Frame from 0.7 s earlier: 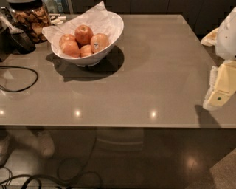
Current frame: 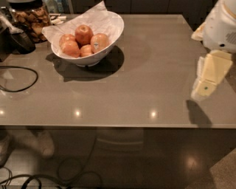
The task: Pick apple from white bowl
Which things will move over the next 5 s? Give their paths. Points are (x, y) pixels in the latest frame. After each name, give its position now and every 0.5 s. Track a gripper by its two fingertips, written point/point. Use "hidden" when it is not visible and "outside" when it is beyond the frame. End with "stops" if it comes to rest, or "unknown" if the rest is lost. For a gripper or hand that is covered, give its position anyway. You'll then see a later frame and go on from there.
robot gripper with yellow fingers: (197, 98)/(202, 77) (184, 86)/(188, 67) (172, 75)/(175, 57) (158, 64)/(161, 47) (143, 52)/(146, 36) (134, 43)/(137, 28) (123, 38)/(126, 25) (112, 36)/(115, 24) (105, 35)/(109, 23) (101, 35)/(105, 24) (97, 36)/(101, 24)

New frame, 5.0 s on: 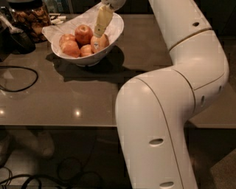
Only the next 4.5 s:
red-yellow apple with sticker: (100, 43) (100, 43) (100, 43) (100, 43) (100, 43) (100, 43) (99, 44) (98, 43) (95, 37) (92, 31)
robot gripper with yellow fingers: (97, 36)/(101, 24) (95, 39)/(100, 28) (94, 43)/(98, 31) (93, 46)/(97, 34) (94, 49)/(99, 37) (96, 50)/(100, 40) (97, 49)/(100, 41) (96, 48)/(99, 40) (93, 42)/(96, 35) (89, 35)/(93, 28)

